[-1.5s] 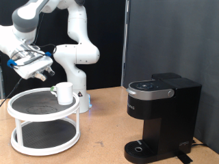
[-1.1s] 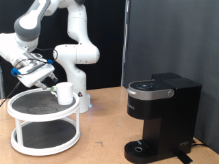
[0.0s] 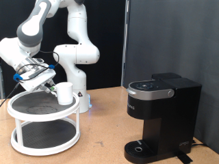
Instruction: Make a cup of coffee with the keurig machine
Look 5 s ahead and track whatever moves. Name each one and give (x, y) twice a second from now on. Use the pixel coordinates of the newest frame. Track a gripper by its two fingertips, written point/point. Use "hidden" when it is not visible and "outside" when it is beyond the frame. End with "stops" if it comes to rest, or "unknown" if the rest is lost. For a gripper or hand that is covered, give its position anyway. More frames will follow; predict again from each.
white mug: (64, 93) (62, 87) (60, 81) (62, 80) (73, 85) (88, 90) (96, 94) (102, 106) (108, 121) (119, 128) (131, 131)
gripper: (55, 88)/(51, 92) (53, 90)/(53, 91) (51, 81)/(51, 81) (50, 76)/(50, 77) (63, 82)/(62, 82) (78, 86)/(78, 86) (84, 88)/(84, 88) (91, 100)/(91, 100) (97, 113)/(97, 113) (107, 123)/(107, 123) (121, 124)/(121, 124)

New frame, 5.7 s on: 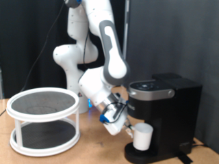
gripper: (131, 128)/(131, 129) (130, 132)/(130, 132) (127, 132)/(126, 135) (119, 120)/(115, 131) (121, 110)/(121, 121) (122, 96)/(123, 106) (123, 85)/(124, 95) (127, 71)/(132, 79) (131, 53)/(137, 58) (133, 46)/(139, 50) (136, 49)/(144, 51)

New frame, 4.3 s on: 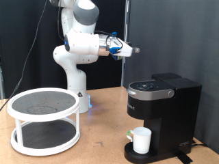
gripper: (132, 46)/(138, 50) (137, 49)/(143, 51) (137, 51)/(144, 53) (134, 53)/(146, 52) (136, 48)/(150, 51) (136, 55)/(149, 58) (137, 65)/(151, 68) (143, 75)/(149, 77) (145, 80)/(145, 80) (143, 85)/(143, 85) (143, 85)/(143, 85)

